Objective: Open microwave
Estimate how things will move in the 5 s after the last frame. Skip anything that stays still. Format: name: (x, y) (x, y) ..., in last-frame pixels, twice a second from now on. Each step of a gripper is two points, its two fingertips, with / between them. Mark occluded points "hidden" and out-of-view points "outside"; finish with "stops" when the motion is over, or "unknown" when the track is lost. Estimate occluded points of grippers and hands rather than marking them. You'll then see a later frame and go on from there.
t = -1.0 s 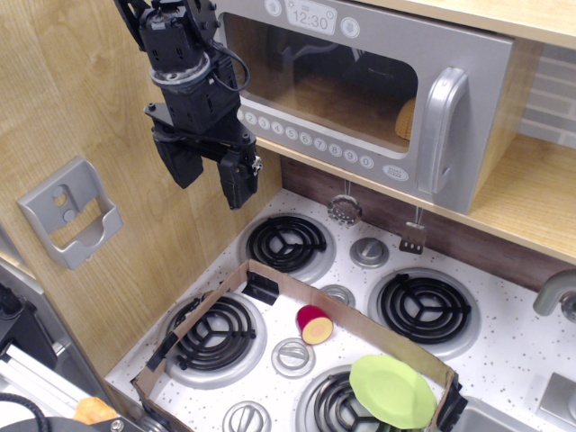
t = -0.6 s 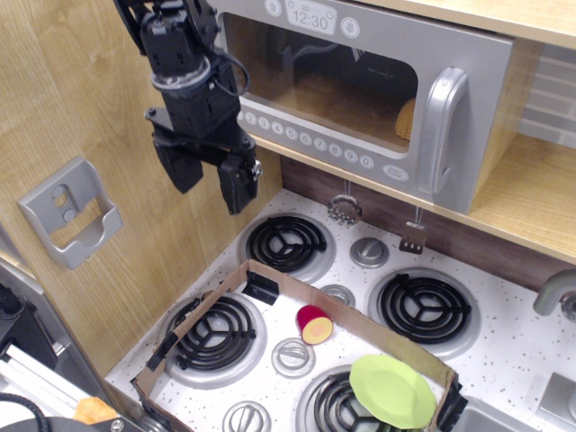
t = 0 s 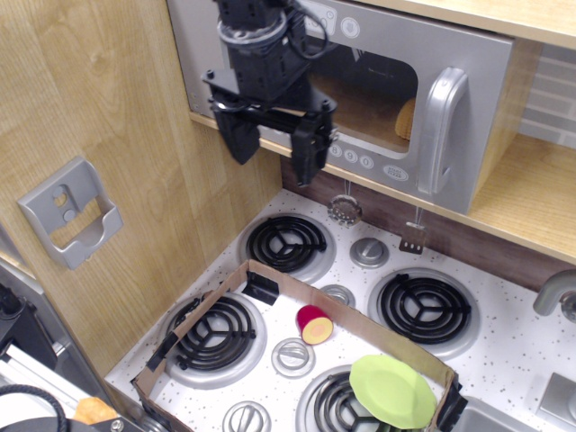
gray microwave door: (338, 92) (338, 92) (338, 92) (337, 93) (336, 95) (330, 102) (326, 106) stops
black two-finger gripper: (242, 163)/(304, 186) (311, 145)/(377, 171) (366, 132)/(434, 159) (383, 140)/(435, 163) (398, 155)/(429, 168) (375, 166)/(414, 182) (330, 166)/(404, 192) (329, 217)/(419, 243) (397, 229)/(485, 268) (501, 197)/(574, 246) (535, 188)/(574, 236)

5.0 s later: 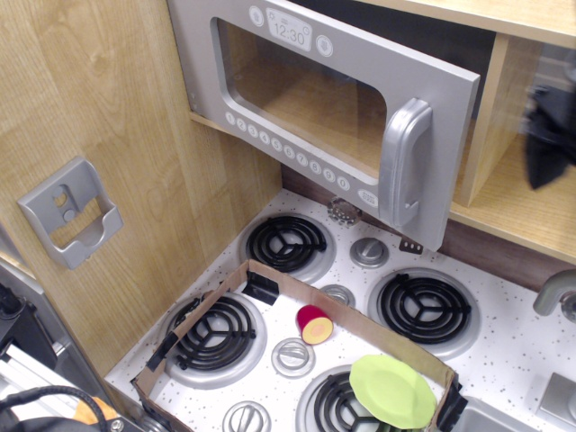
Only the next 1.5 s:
gray microwave door: (323, 109) (311, 118) (291, 134) (283, 138)
black two-finger gripper: (535, 188)/(574, 236) (448, 201)/(501, 250) (391, 229)/(450, 273) (362, 235)/(415, 280)

